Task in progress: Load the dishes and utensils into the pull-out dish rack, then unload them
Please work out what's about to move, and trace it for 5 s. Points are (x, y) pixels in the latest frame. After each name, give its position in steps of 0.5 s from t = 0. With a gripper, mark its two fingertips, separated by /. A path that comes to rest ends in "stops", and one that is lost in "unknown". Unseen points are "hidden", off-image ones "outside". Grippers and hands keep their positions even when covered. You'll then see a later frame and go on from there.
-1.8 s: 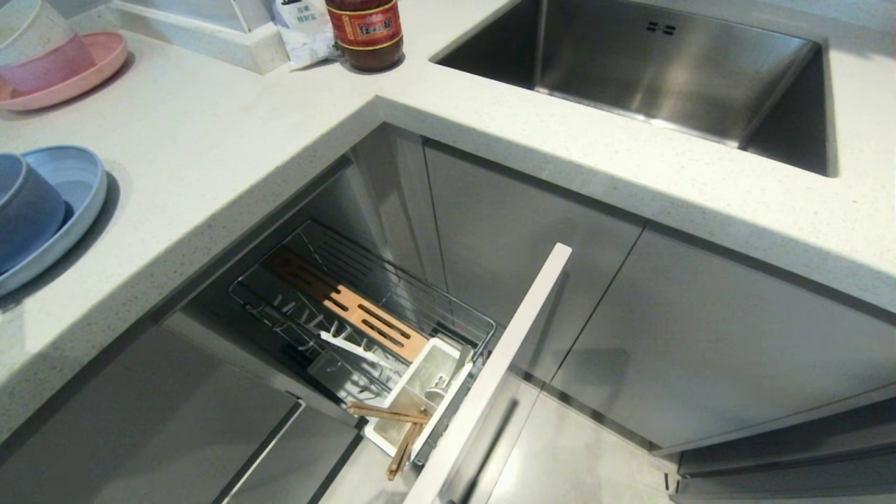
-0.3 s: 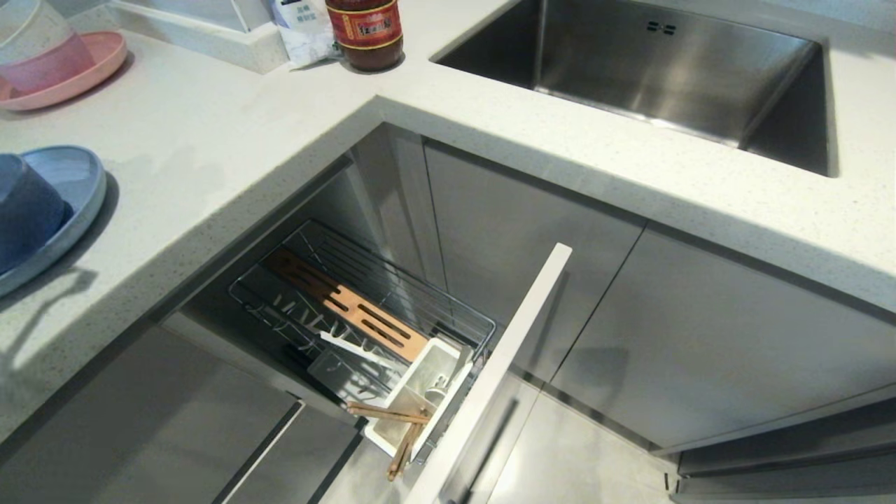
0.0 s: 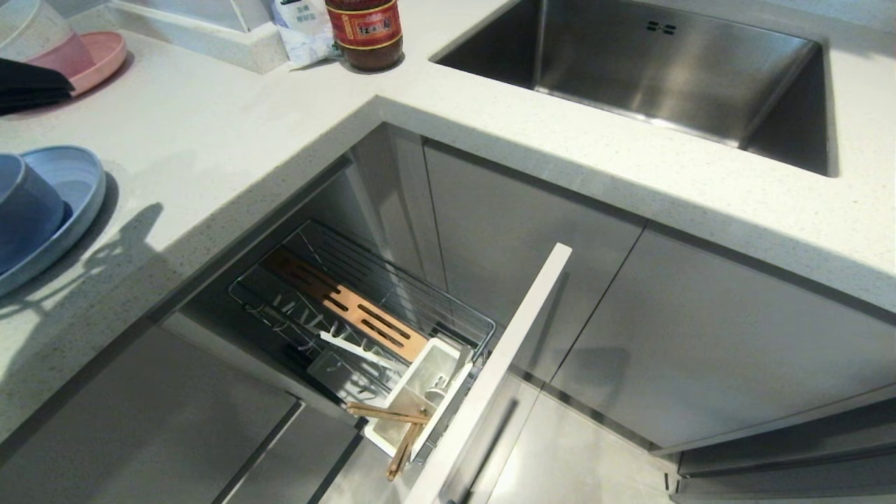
robot's left gripper: (53, 72)/(54, 70) (198, 186)/(200, 185) (269, 313)/(271, 313) (313, 391)/(314, 391) (321, 422)/(348, 426) (309, 437)/(372, 450) (300, 462)/(378, 476) (307, 453)/(384, 463) (320, 455)/(395, 463) (331, 449)/(405, 452) (331, 445)/(405, 445)

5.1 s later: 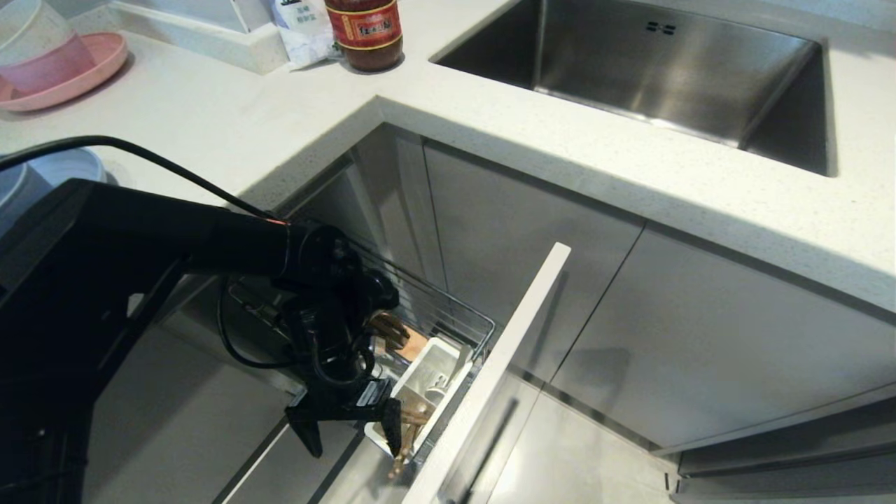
robot's left gripper: (324, 448)/(399, 451) (314, 444)/(392, 447) (321, 441)/(396, 440) (329, 438)/(402, 433) (336, 431)/(409, 418) (340, 435)/(413, 419) (344, 435)/(416, 418) (364, 433)/(398, 425) (381, 433)/(387, 432) (376, 434)/(382, 433) (367, 428)/(373, 427)

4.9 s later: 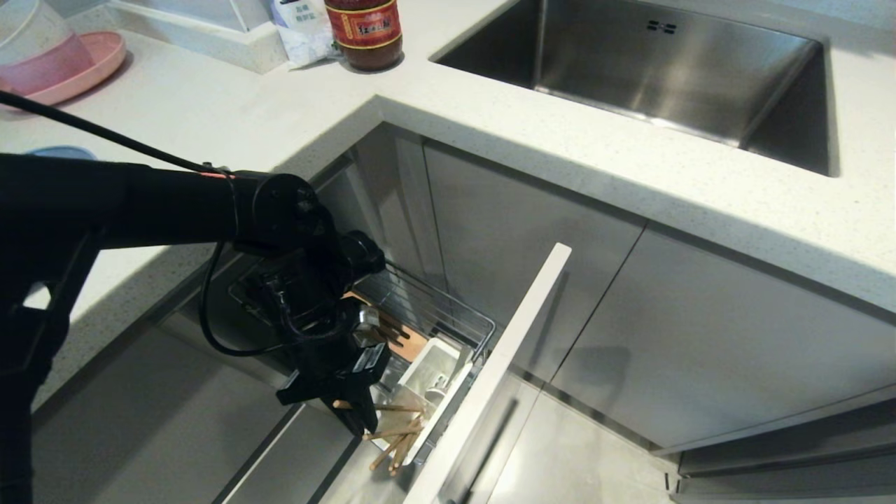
wooden chopstick: (378, 407) (356, 406) (335, 405) (272, 360) (202, 308) (126, 114) hidden hidden hidden hidden hidden
robot's left gripper: (368, 430)/(375, 429) (355, 429)/(362, 428) (322, 439)/(330, 439) (260, 441)/(267, 441) (156, 384)/(161, 384) outside outside outside outside outside outside

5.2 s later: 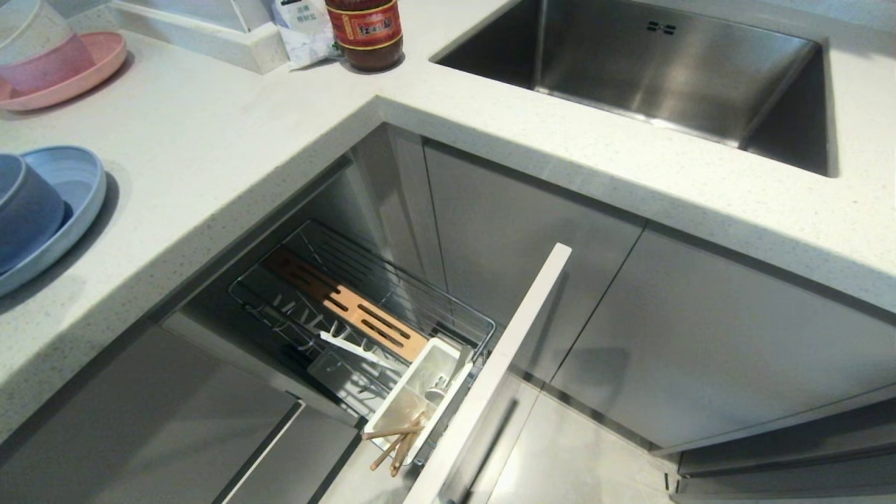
robot's left gripper: outside outside outside outside outside outside outside outside outside (164, 161)/(165, 160) (223, 326)/(224, 325)

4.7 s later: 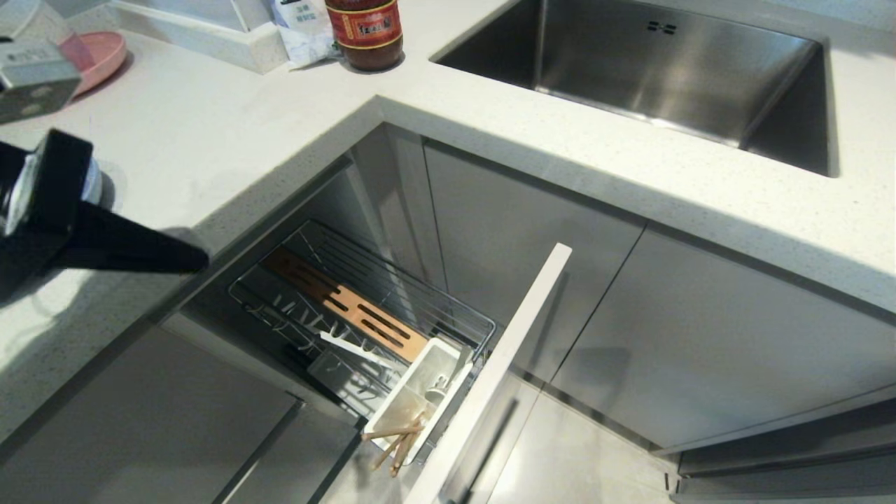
robot's left gripper: (200, 251)/(202, 250) (263, 365)/(265, 365) (338, 436)/(339, 437) (325, 447)/(377, 455) (319, 445)/(389, 452) (329, 451)/(405, 454) (330, 450)/(408, 452) (318, 438)/(396, 438) (305, 435)/(381, 438) (311, 445)/(386, 450) (316, 448)/(386, 452)

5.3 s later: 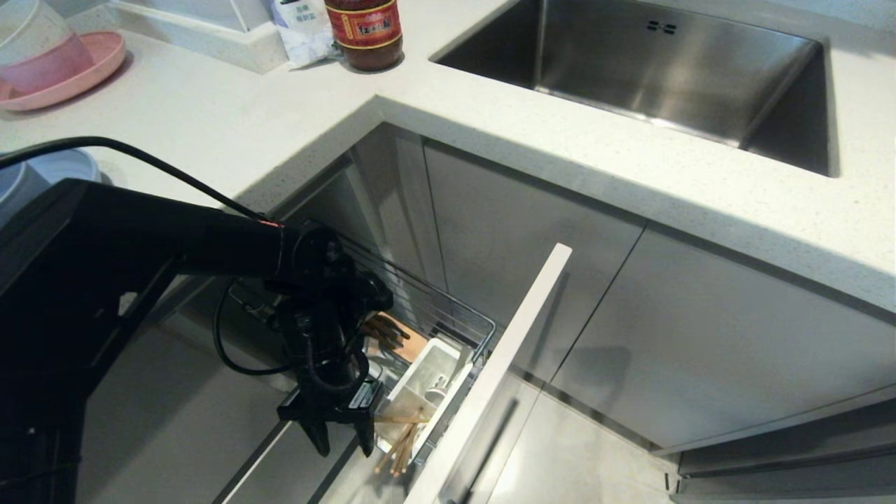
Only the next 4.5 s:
wooden chopstick: (382, 419) (380, 418) (375, 416) (348, 404) (278, 380) (189, 267) hidden hidden hidden hidden
robot's left gripper: (333, 449)/(371, 451) (371, 447)/(378, 447) (363, 452)/(370, 452) (334, 450)/(340, 451) (268, 457)/(276, 459) (108, 389)/(112, 391) outside outside stops

